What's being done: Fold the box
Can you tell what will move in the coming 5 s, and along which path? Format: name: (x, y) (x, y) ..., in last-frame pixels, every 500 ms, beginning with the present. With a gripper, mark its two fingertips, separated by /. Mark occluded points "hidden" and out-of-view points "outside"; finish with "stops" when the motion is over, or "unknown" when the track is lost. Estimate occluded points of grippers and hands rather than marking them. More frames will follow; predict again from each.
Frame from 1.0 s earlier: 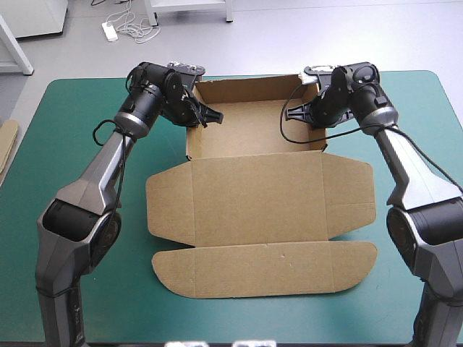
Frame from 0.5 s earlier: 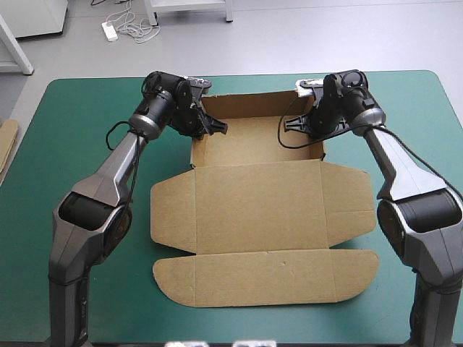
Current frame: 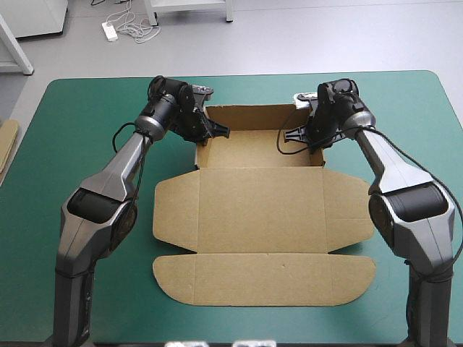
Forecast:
brown cardboard box: (263, 208) (264, 207) (265, 206) (265, 206) (265, 206) (265, 206) (265, 206) (265, 206) (265, 206) (283, 204) (349, 200)
left gripper: (198, 146)/(205, 146) (195, 142)/(209, 144) (190, 134)/(210, 137) (161, 107)/(185, 113) (54, 132)/(91, 140) (33, 226)/(66, 236) (38, 235)/(68, 247) stops
right gripper: (312, 153)/(319, 151) (306, 146)/(320, 143) (303, 137)/(324, 133) (320, 118)/(337, 111) (341, 117)/(340, 90) (326, 128)/(326, 107) (309, 129)/(321, 118) (302, 132)/(319, 128) (308, 139)/(315, 137) (328, 138)/(335, 137) (409, 139)/(415, 139)

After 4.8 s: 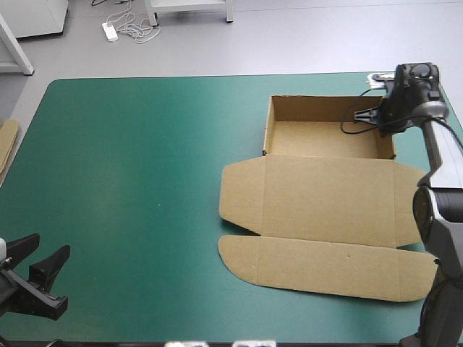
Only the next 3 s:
brown cardboard box: (328, 201) (388, 200) (402, 200) (398, 200) stops
left gripper: (38, 235)/(69, 247) (38, 235)/(69, 247) (38, 235)/(69, 247) (37, 235)/(67, 246) (23, 232)/(55, 241) (4, 232)/(37, 239) (0, 244)/(29, 249)
right gripper: (382, 137)/(389, 136) (458, 145)/(462, 145) (462, 155)/(462, 154) (450, 144)/(462, 141) (429, 122)/(432, 110) (375, 135)/(382, 112) (351, 213)/(368, 203)

